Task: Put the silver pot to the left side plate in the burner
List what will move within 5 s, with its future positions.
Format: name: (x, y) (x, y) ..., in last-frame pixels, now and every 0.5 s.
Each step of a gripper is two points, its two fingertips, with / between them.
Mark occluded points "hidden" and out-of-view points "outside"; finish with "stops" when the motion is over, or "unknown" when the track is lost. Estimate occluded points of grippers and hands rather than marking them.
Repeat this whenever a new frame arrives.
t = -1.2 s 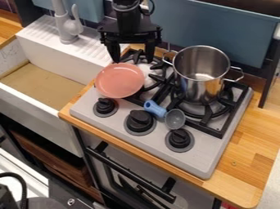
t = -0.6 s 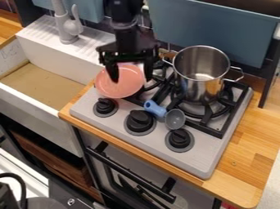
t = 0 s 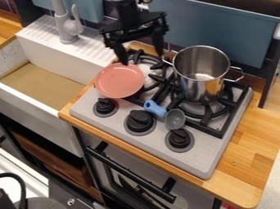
silver pot: (201, 74) (201, 74) (201, 74) (202, 74) (204, 74) (196, 65) (167, 49) (140, 49) (125, 58) (118, 65) (117, 68)
black robot gripper: (125, 65)/(160, 55) (149, 61)/(184, 51) (158, 74)/(191, 66) (168, 83)/(193, 75) (176, 83)/(189, 77) (168, 69)/(175, 64) (138, 53)/(146, 46) (112, 52)/(120, 47) (98, 61)/(105, 58) (91, 68)/(98, 66) (89, 72)/(98, 70)

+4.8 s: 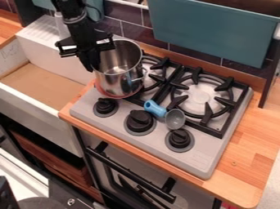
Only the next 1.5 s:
black robot gripper: (90, 72)/(97, 69) (88, 70)/(101, 68) (88, 61)/(112, 58) (89, 53)/(122, 48)

